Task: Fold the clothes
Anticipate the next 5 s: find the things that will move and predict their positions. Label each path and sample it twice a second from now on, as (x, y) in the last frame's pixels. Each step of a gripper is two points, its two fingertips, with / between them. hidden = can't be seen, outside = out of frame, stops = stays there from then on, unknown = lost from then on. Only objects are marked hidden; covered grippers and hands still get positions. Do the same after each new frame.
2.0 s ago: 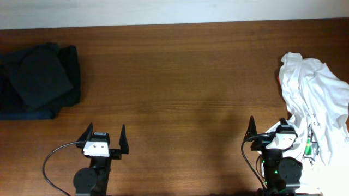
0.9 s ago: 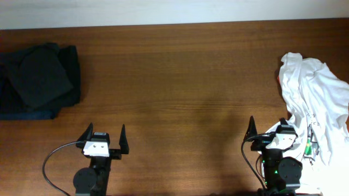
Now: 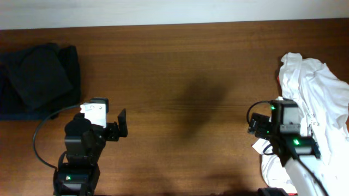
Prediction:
white printed t-shirt: (313, 126) (313, 126) (318, 113) (278, 101) (247, 98) (242, 100) (220, 99) (186, 96) (155, 96) stops
red t-shirt: (312, 140) (312, 140) (310, 146) (311, 151) (309, 153) (305, 153) (296, 148) (284, 140) (277, 136) (283, 140) (296, 145)
robot's left gripper: (95, 110)/(123, 111) (95, 110)/(123, 111) (95, 110)/(123, 111) (93, 104)/(122, 106) (110, 104)/(136, 108) (181, 133)/(182, 133) (109, 89)/(129, 80) (181, 129)/(181, 129) (88, 124)/(88, 124) (89, 125)/(89, 125) (98, 121)/(98, 121)
robot's right gripper: (254, 118)/(282, 124) (277, 142)/(279, 144) (307, 106)/(307, 106) (206, 75)/(206, 75) (241, 80)/(270, 86) (275, 87)/(305, 99) (275, 88)/(305, 100) (274, 92)/(303, 103) (240, 99)/(240, 99) (275, 101)/(279, 102) (228, 130)/(236, 132)

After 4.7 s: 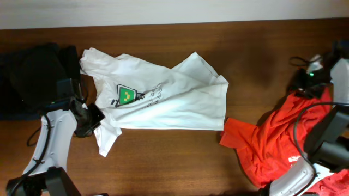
white printed t-shirt: (155, 96) (155, 96) (155, 96) (169, 95) (183, 94) (188, 90) (191, 87) (191, 87) (191, 87) (192, 89) (183, 83)
red t-shirt: (292, 147) (299, 144) (306, 140) (311, 138) stops
robot's left gripper: (97, 122)/(97, 122) (98, 120)/(98, 120) (98, 120)/(98, 120) (102, 120)/(102, 119) (119, 123)/(136, 119) (169, 121)/(170, 120) (158, 91)/(160, 91) (167, 84)/(167, 84) (162, 81)/(167, 80) (160, 83)/(160, 83) (50, 49)/(50, 49)
robot's right gripper: (289, 91)/(294, 95) (236, 144)/(244, 149) (230, 121)/(247, 125) (239, 123)/(239, 123) (274, 112)/(274, 112) (274, 113)/(274, 113) (274, 113)/(274, 113) (274, 113)/(274, 114) (274, 114)/(274, 114) (274, 118)/(274, 118) (312, 74)/(312, 74)

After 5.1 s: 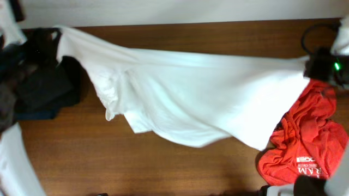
white printed t-shirt: (184, 91) (192, 72) (190, 83) (189, 87) (191, 82) (182, 106) (183, 108) (184, 110) (185, 113) (185, 117) (185, 124)
robot's left gripper: (63, 40)/(63, 40) (72, 7)/(72, 7) (120, 131)/(120, 131) (123, 80)/(123, 80) (111, 99)/(127, 90) (102, 133)/(102, 133) (105, 67)/(123, 64) (134, 67)/(134, 67) (131, 76)/(131, 76) (123, 105)/(123, 105) (112, 136)/(112, 136)
robot's right gripper: (306, 66)/(306, 66) (289, 29)/(289, 29) (267, 137)/(268, 137) (267, 100)/(267, 100) (259, 107)/(267, 110) (261, 135)/(262, 135) (261, 101)/(277, 107) (261, 91)/(275, 96) (251, 75)/(265, 80) (277, 96)/(277, 96) (273, 124)/(273, 124)

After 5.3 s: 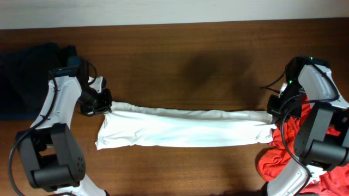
white printed t-shirt: (184, 127) (184, 127) (184, 127) (183, 127) (172, 126) (165, 127) (159, 129) (154, 129) (155, 126) (169, 121) (164, 122)
robot's left gripper: (110, 111)/(111, 111) (103, 124)/(117, 120) (93, 121)/(109, 114) (95, 122)/(110, 115) (94, 122)/(110, 115) (94, 122)/(111, 114) (94, 123)/(112, 114) (93, 123)/(112, 114) (97, 121)/(116, 113) (115, 128)/(132, 122) (100, 101)/(100, 101)
robot's right gripper: (273, 125)/(273, 125) (267, 125)/(277, 128) (257, 121)/(274, 126) (266, 115)/(266, 115) (219, 114)/(220, 114) (168, 127)/(183, 122) (192, 113)/(204, 111) (181, 120)/(195, 118) (199, 122)/(202, 121) (215, 92)/(226, 93) (255, 97)/(266, 99)

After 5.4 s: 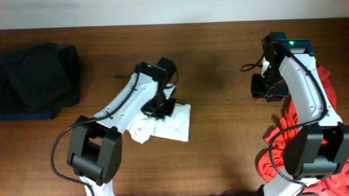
white printed t-shirt: (160, 122) (162, 122) (164, 122) (165, 122) (167, 121) (179, 120) (182, 120) (204, 116) (210, 115) (180, 100) (143, 81)
robot's left gripper: (163, 118)/(163, 118) (154, 105)/(155, 105) (162, 86)/(176, 88) (131, 108)/(144, 106) (136, 115)/(149, 114) (142, 121)/(155, 122) (142, 121)/(155, 122) (142, 121)/(155, 122) (191, 96)/(202, 103) (181, 123)/(193, 123) (188, 94)/(201, 98)
robot's right gripper: (256, 99)/(267, 101) (256, 99)/(267, 101) (241, 100)/(253, 101) (177, 130)/(187, 129) (183, 129)/(183, 129) (213, 104)/(225, 105) (190, 137)/(190, 137) (245, 124)/(253, 124) (218, 105)/(222, 106) (233, 102)/(240, 103) (247, 112)/(255, 115)

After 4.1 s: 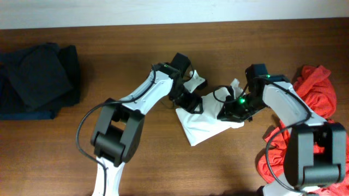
white printed t-shirt: (210, 115) (173, 96) (135, 77) (98, 58) (47, 59) (38, 63) stops
robot's left gripper: (192, 104)/(202, 111) (177, 111)/(193, 111) (193, 98)/(202, 101) (104, 49)/(104, 49) (25, 51)/(29, 49) (68, 34)/(91, 28) (104, 83)/(132, 83) (86, 135)/(117, 136) (90, 150)/(120, 151) stops
robot's right gripper: (218, 117)/(221, 118) (233, 105)/(240, 106) (256, 110)/(265, 113) (259, 114)/(268, 116) (259, 116)/(268, 119) (248, 115)/(273, 122) (258, 118)/(286, 124) (261, 132)/(292, 136) (263, 140)/(297, 142) (247, 118)/(275, 116) (247, 118)/(275, 118)

